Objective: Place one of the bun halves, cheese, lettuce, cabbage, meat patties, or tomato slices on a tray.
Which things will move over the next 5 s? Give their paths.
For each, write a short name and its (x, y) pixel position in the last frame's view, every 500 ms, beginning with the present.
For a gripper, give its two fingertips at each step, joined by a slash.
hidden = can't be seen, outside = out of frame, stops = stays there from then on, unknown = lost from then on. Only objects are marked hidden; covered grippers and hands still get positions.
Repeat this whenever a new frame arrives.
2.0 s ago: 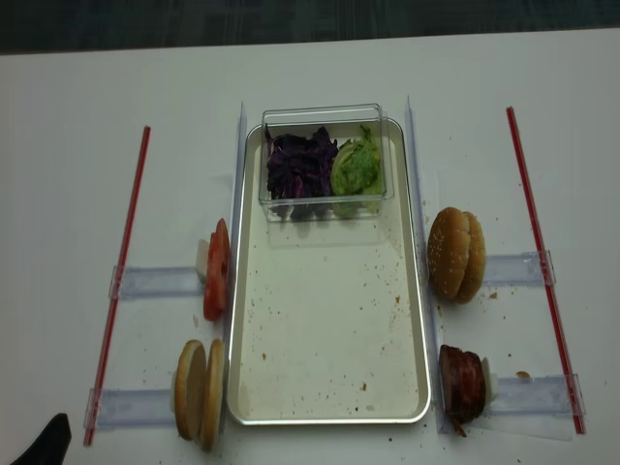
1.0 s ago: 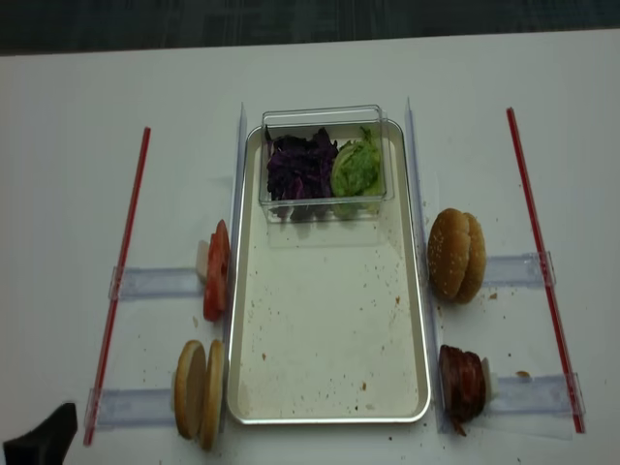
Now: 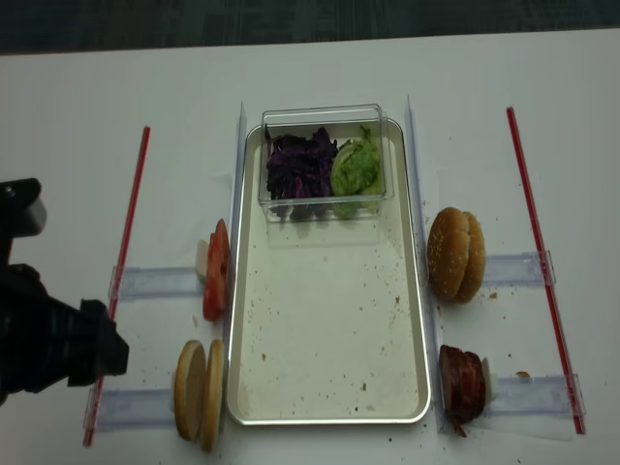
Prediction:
black robot gripper: (118, 362)/(126, 365) (127, 372)/(135, 375) (130, 367)/(138, 370) (137, 352)/(151, 355) (143, 367)/(183, 375) (163, 390)/(217, 405) (190, 398)/(248, 415) (197, 396)/(257, 416) (196, 386)/(252, 401) (200, 385)/(250, 396) (203, 389)/(242, 398)

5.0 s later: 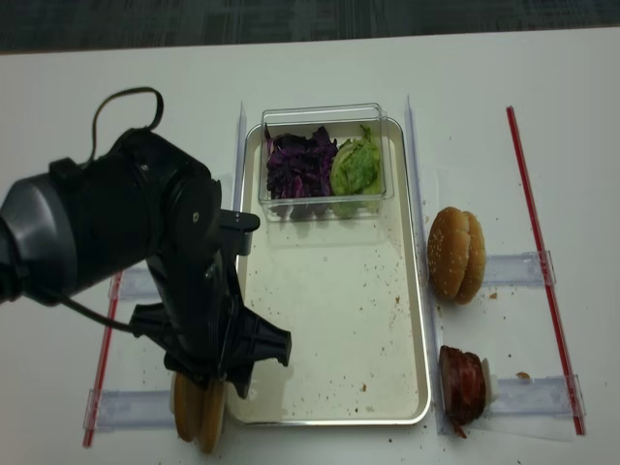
plain bottom bun half: (212, 395) (212, 395) (212, 395) (208, 395) (208, 395) (208, 395) (207, 382) (244, 346) (275, 328) (305, 309) (321, 294)
black robot gripper: (203, 388)/(243, 398) (199, 392)/(232, 401) (201, 390)/(224, 397) (202, 386)/(214, 390) (202, 386)/(214, 389) (202, 386)/(214, 390) (201, 371)/(213, 375) (235, 336)/(247, 340) (262, 319)/(272, 322) (288, 302)/(298, 304) (299, 288)/(309, 289)

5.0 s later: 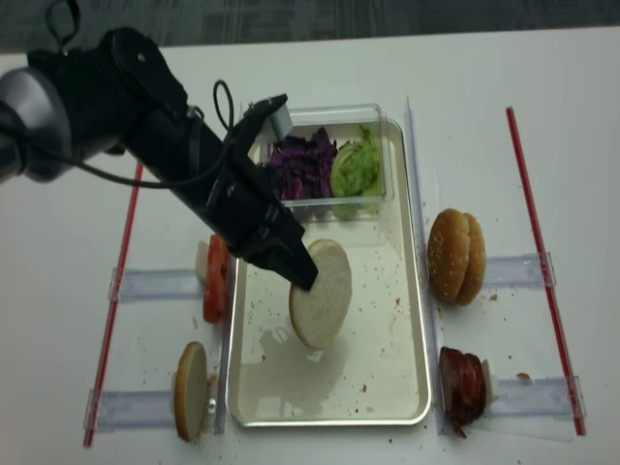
plain bottom bun half: (321, 294) (323, 299) (324, 311) (322, 312) (322, 307) (321, 299) (321, 297) (319, 298) (316, 301) stops
black robot gripper: (299, 288)/(309, 289) (303, 290)/(313, 291) (304, 300)/(313, 301) (300, 301)/(310, 302) (300, 297)/(310, 298) (298, 290)/(308, 291) (296, 289)/(306, 290) (295, 290)/(306, 292) (293, 294)/(305, 297) (285, 294)/(308, 301) (281, 283)/(314, 293)

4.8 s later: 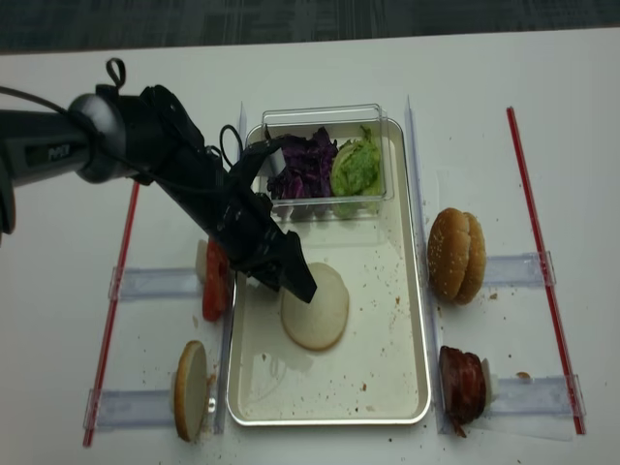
black robot gripper: (277, 291)/(311, 302) (285, 270)/(318, 279) (259, 216)/(300, 226) (221, 178)/(268, 192) (180, 165)/(229, 186) (139, 155)/(190, 175) (106, 154)/(157, 168) (90, 146)/(144, 160) (74, 139)/(132, 152) (39, 227)/(102, 231) (19, 302)/(86, 309)

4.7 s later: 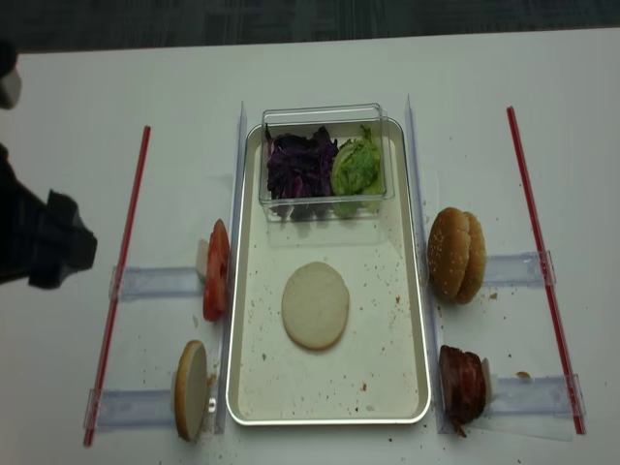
black robot gripper: (24, 266)/(89, 266) (15, 330)/(83, 342) (6, 394)/(78, 418) (1, 417)/(75, 445) (1, 412)/(74, 438) (0, 408)/(72, 433) (0, 406)/(72, 431) (0, 401)/(64, 426) (0, 404)/(69, 429) (0, 404)/(69, 429) (0, 395)/(60, 420)

